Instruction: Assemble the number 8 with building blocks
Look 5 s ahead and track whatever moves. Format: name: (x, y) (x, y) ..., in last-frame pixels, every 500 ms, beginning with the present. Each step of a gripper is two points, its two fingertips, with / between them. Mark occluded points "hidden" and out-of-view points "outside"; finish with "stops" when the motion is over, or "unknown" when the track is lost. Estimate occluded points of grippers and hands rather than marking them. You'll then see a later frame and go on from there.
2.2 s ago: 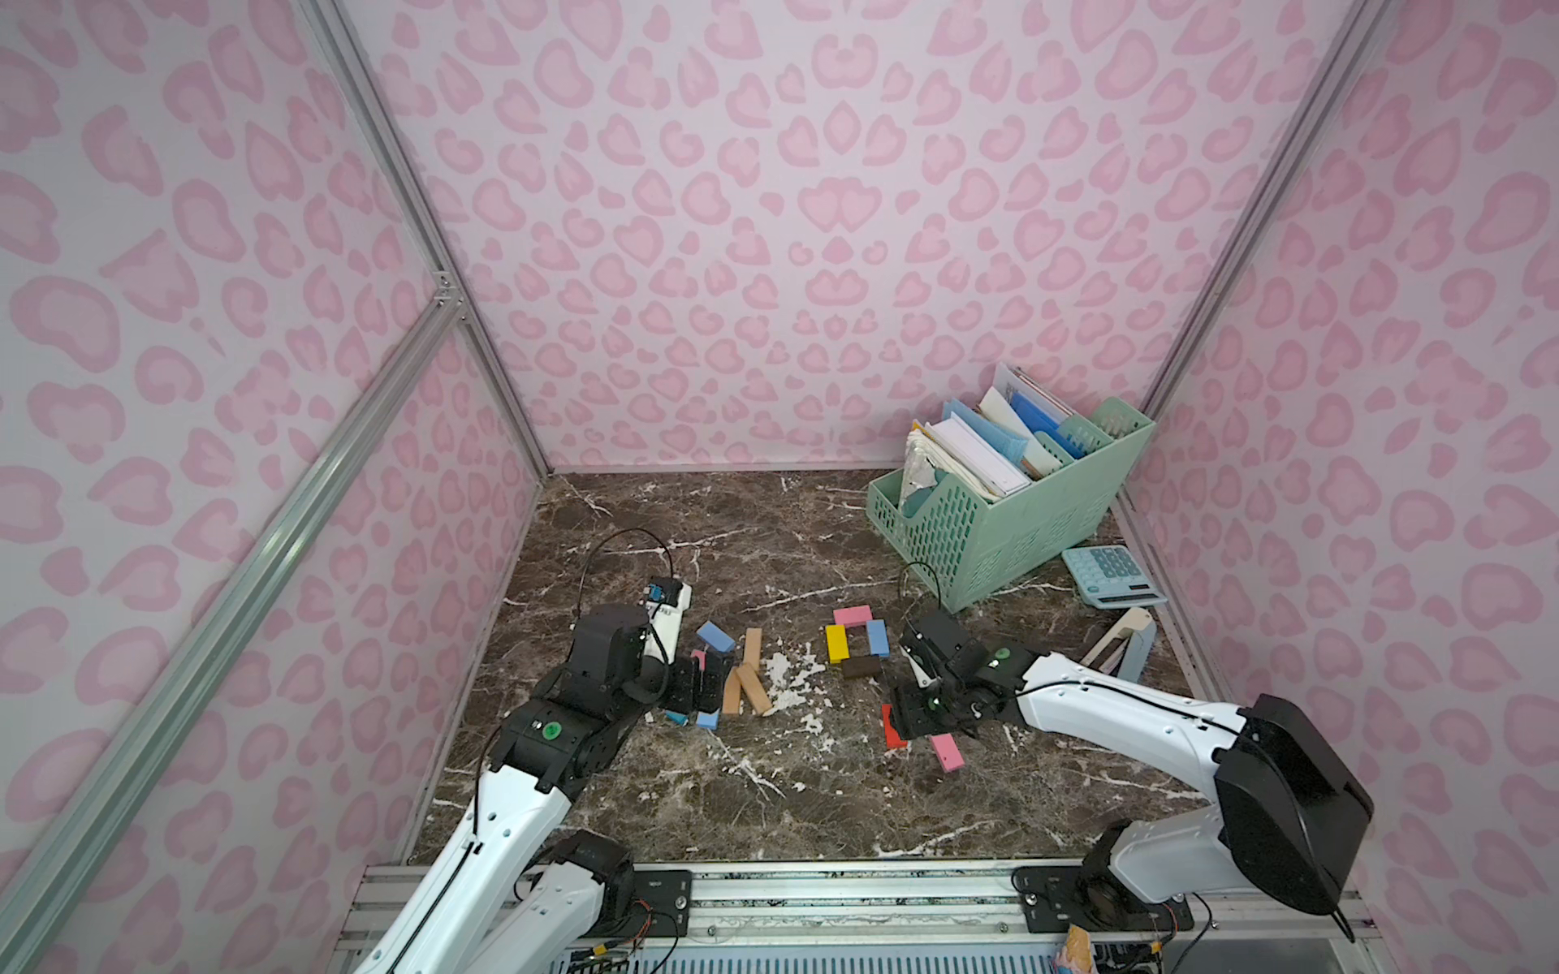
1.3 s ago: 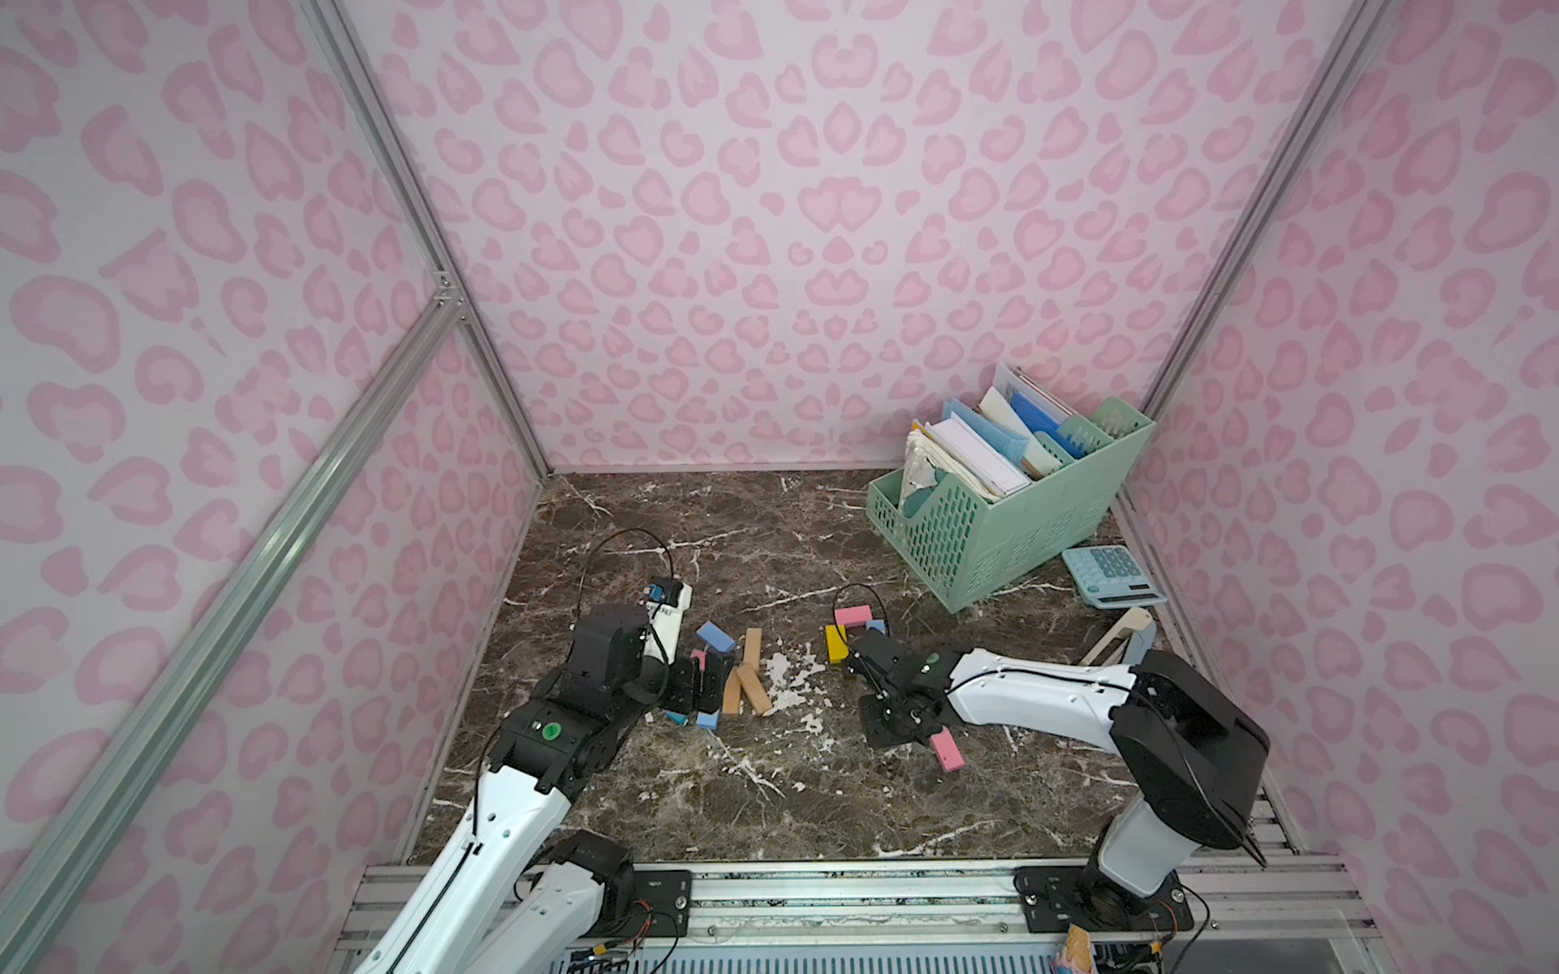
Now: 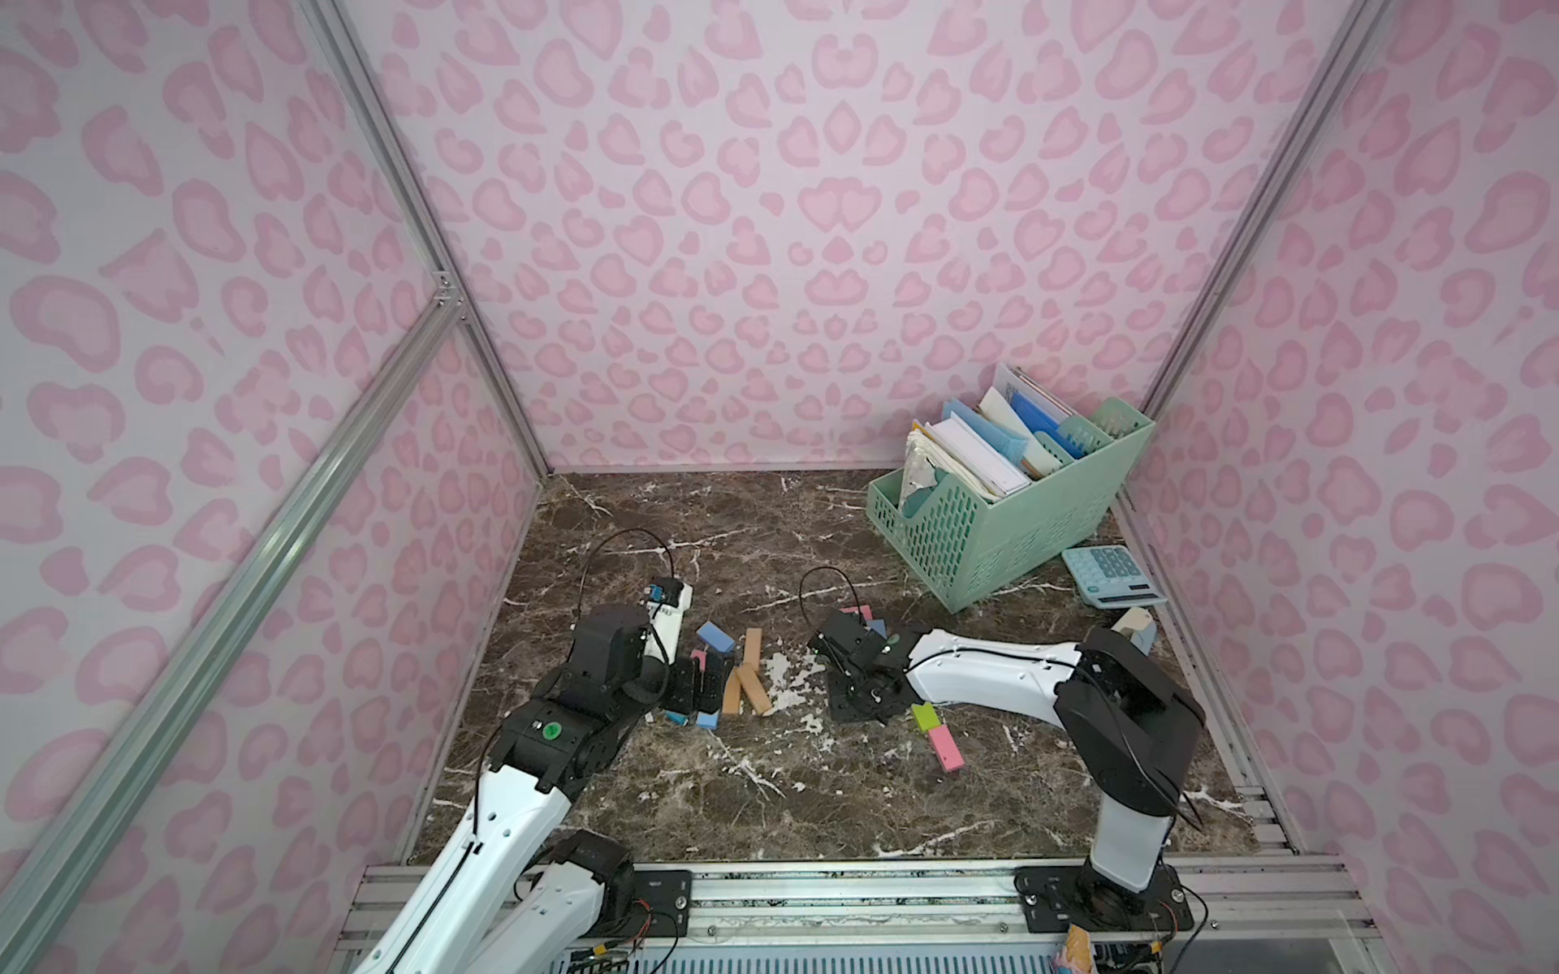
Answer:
lime green block: (923, 713) (923, 713) (923, 713) (923, 713) (923, 713) (919, 712) (911, 708) (900, 702) (891, 696) stops
robot's right gripper: (841, 705)/(860, 704) (840, 702)/(859, 701) (837, 701)/(861, 699) (843, 674)/(883, 673) (915, 698)/(959, 695) (905, 709)/(937, 703) (885, 708)/(904, 704) (879, 698)/(899, 694) (878, 693)/(897, 690) (876, 690)/(896, 688) (864, 675)/(898, 672)

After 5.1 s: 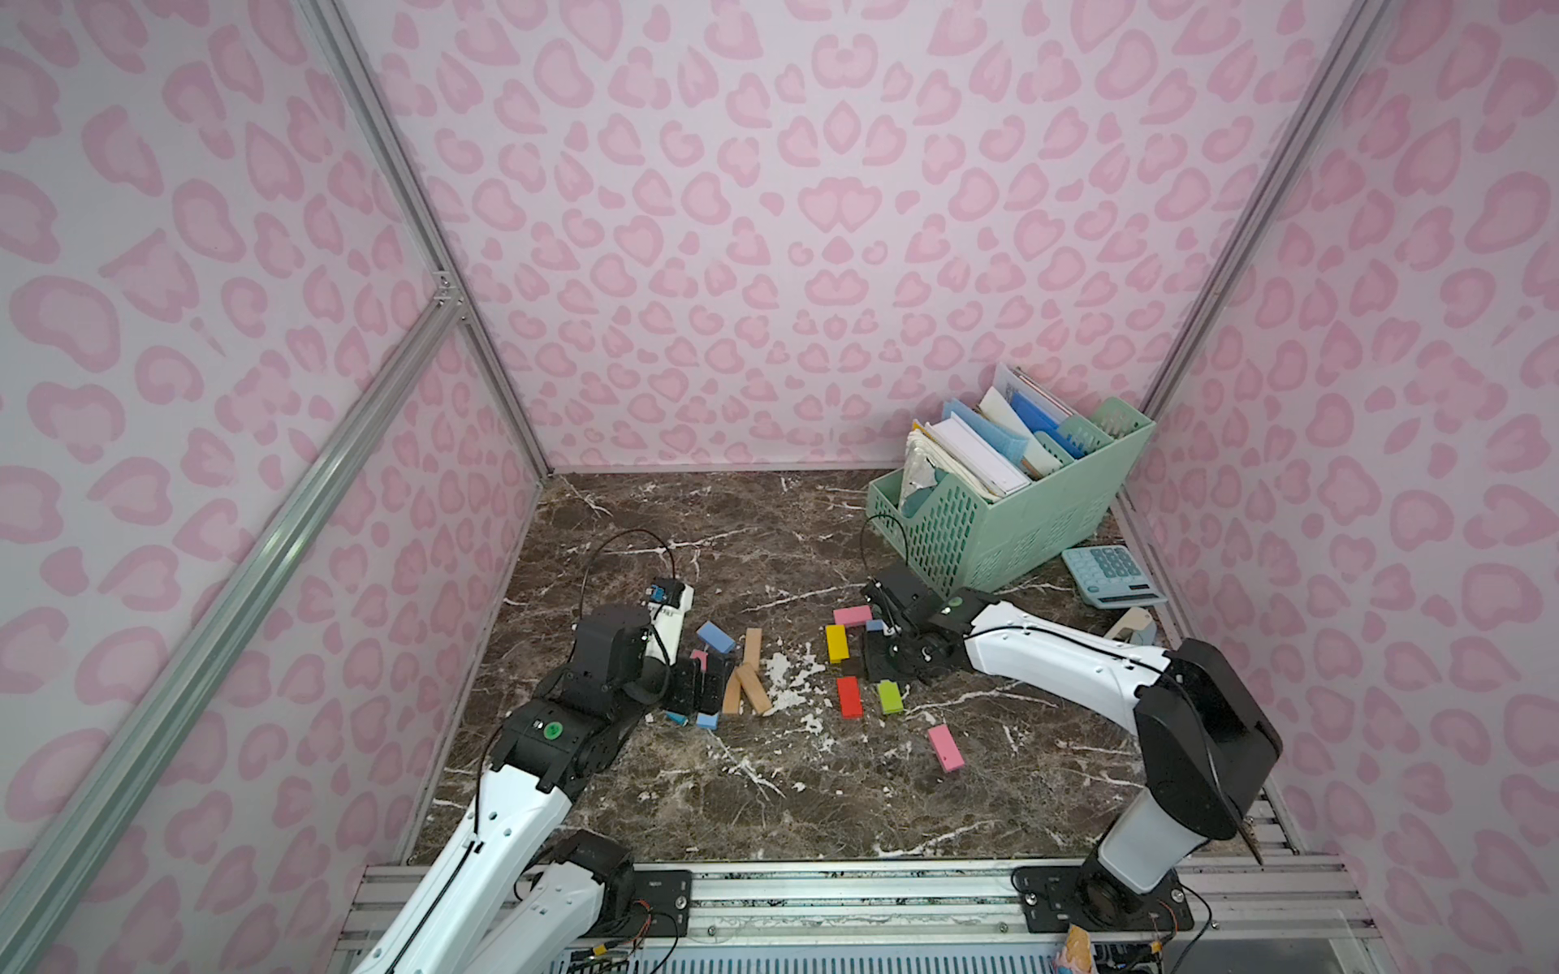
robot's right gripper: (862, 666)/(899, 663) (921, 703)/(972, 705) (927, 731)/(982, 738) (891, 736)/(943, 735) (876, 735)/(928, 728) (917, 751)/(976, 752) (908, 752)/(964, 754) (906, 757)/(944, 757) (870, 744)/(909, 742) (856, 734)/(895, 730) (854, 727)/(893, 722)

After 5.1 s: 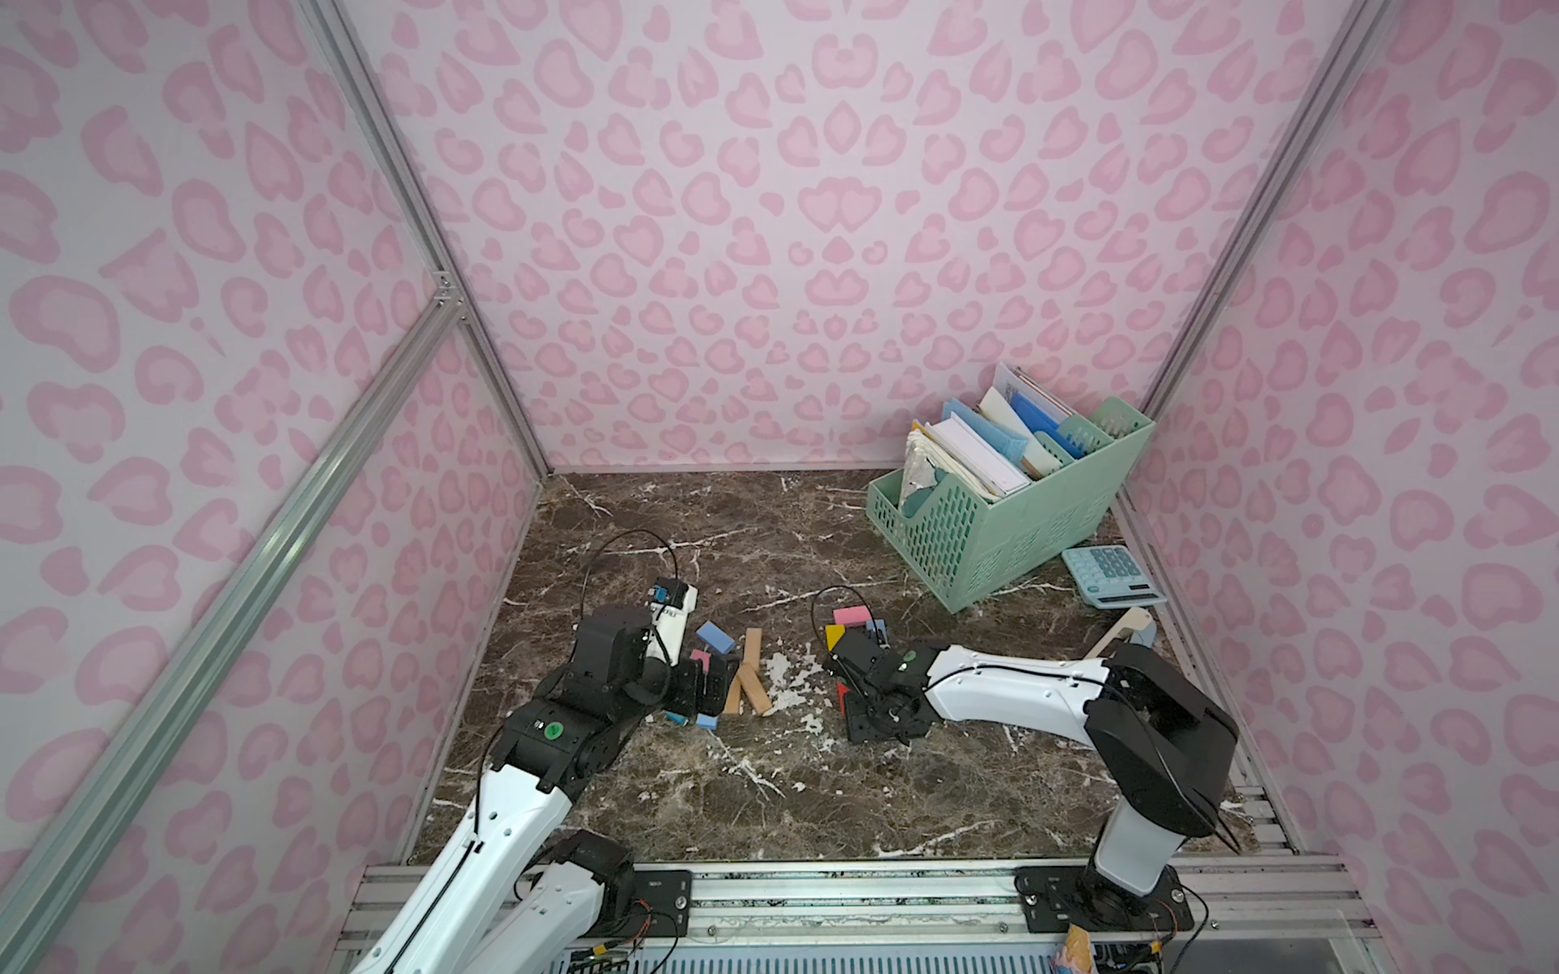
robot's left gripper: (678, 646)/(738, 663) (678, 646)/(738, 663) (671, 645)/(732, 659) (679, 624)/(735, 636) (754, 659)/(805, 669) (771, 675)/(820, 681) (735, 668)/(785, 668) (711, 622)/(762, 618) (686, 611)/(732, 609) (687, 637)/(723, 633) (695, 634)/(730, 628)
robot's right gripper: (854, 727)/(893, 722) (851, 725)/(894, 721) (832, 697)/(888, 693) (867, 673)/(923, 672) (907, 672)/(959, 675) (906, 673)/(957, 676) (906, 675)/(956, 679) stops

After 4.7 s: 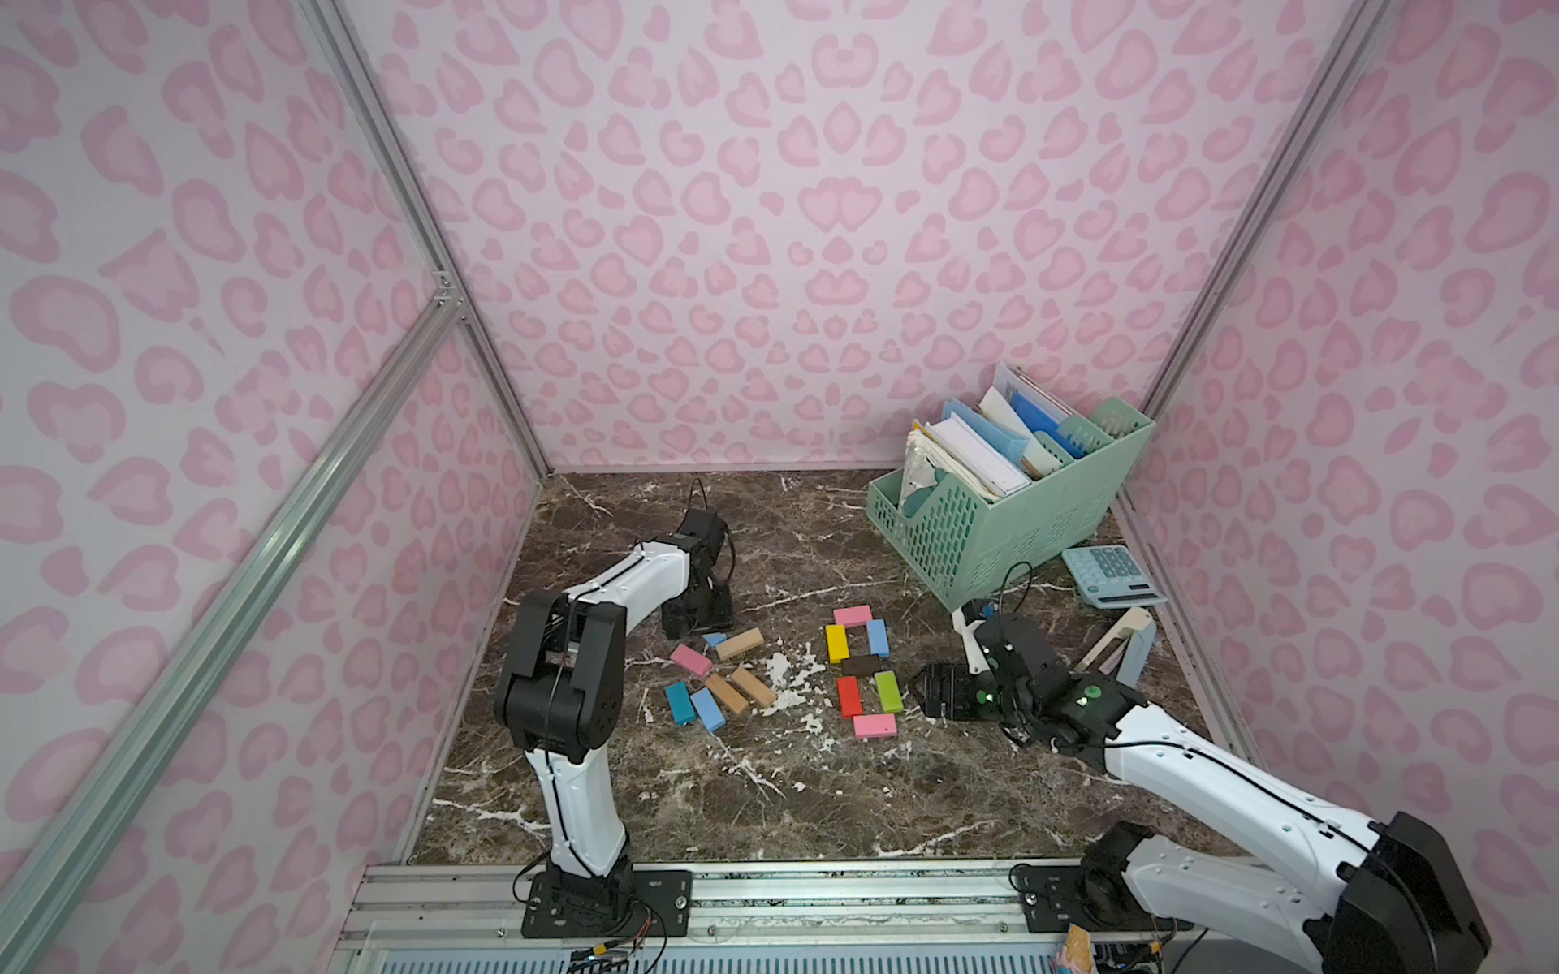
light blue block: (711, 633) (708, 633) hidden (784, 614) hidden hidden hidden hidden hidden hidden (777, 628)
robot's left gripper: (690, 634)/(724, 629) (697, 638)/(728, 632) (713, 616)/(727, 614) (774, 610)/(787, 615) (789, 630)/(801, 637) (767, 629)/(790, 646) (766, 627)/(797, 650) (761, 624)/(792, 648) (740, 611)/(771, 636) (752, 610)/(788, 630) (762, 616)/(800, 630)

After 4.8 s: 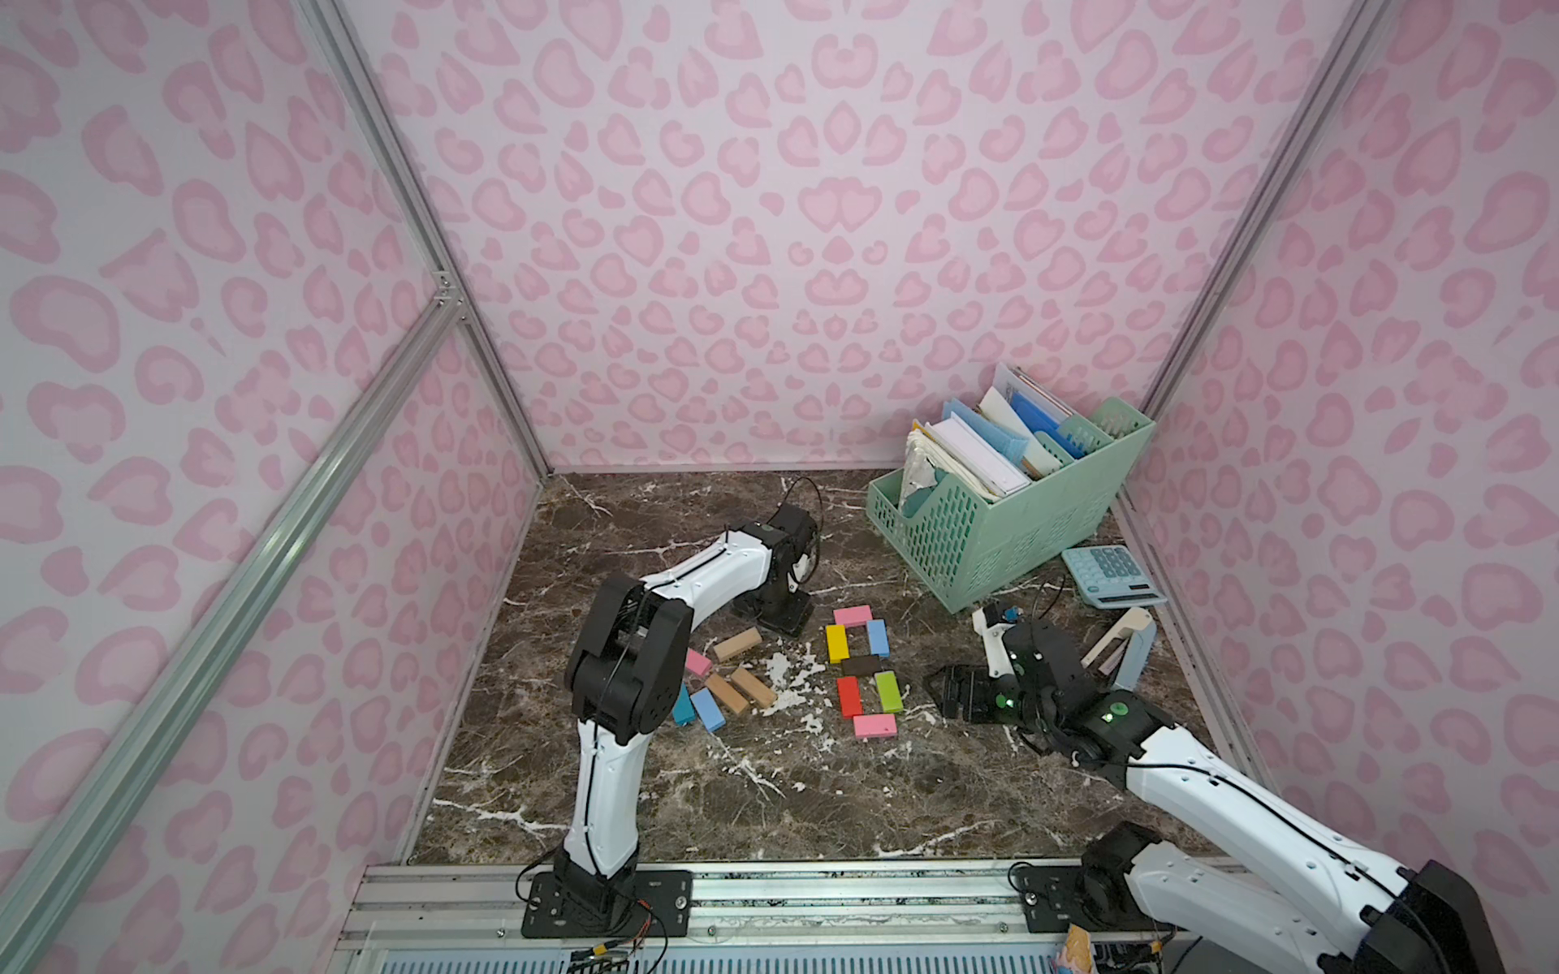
natural wooden block: (753, 687) (753, 687) (753, 687) (753, 687) (753, 687) (753, 687) (754, 689) (763, 699) (772, 709) (800, 733) (816, 760)
robot's left gripper: (759, 618)/(796, 634) (762, 619)/(801, 630) (764, 620)/(798, 627) (742, 620)/(779, 623) (728, 607)/(776, 610) (736, 635)/(782, 636) (738, 633)/(784, 635) (736, 645)/(782, 649) (751, 679)/(795, 689) (780, 710)/(823, 728) (782, 732)/(809, 745)

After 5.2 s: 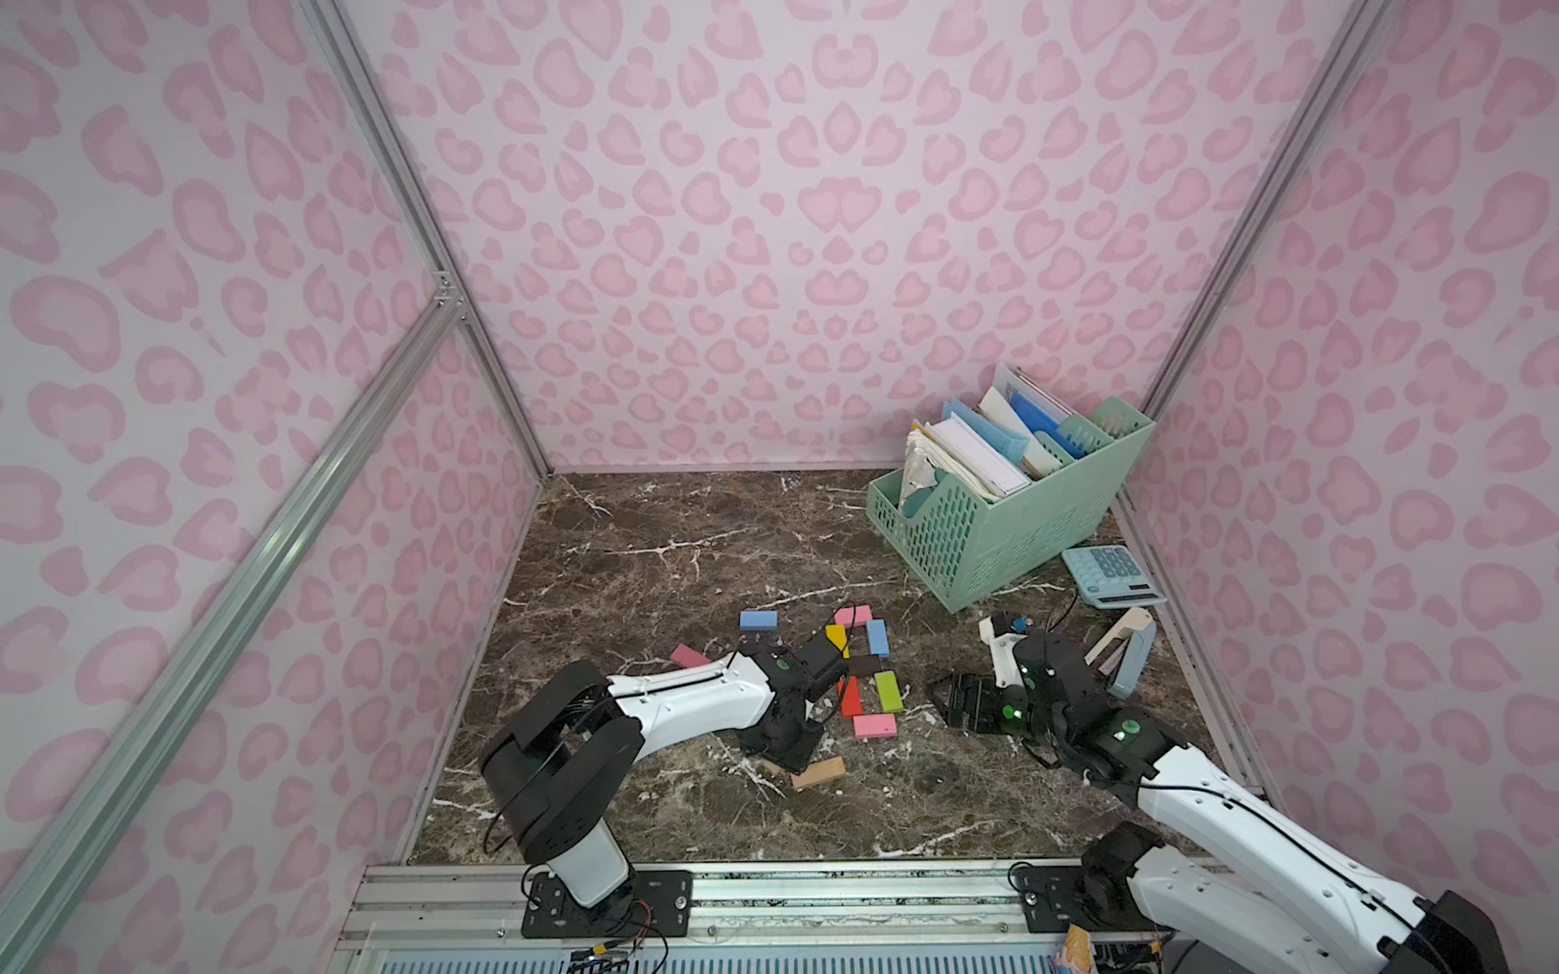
pink block: (692, 660) hidden hidden hidden (697, 657) (712, 654) (730, 655) (736, 652) stops
robot's left gripper: (773, 749)/(799, 762) (698, 664)/(761, 666) (680, 663)/(723, 645) (678, 665)/(712, 645) (684, 663)/(705, 651) (708, 650)/(721, 646) (729, 655)/(744, 653) (734, 652)/(749, 651) (733, 650)/(751, 649) (716, 629)/(760, 626) (636, 682)/(698, 661)

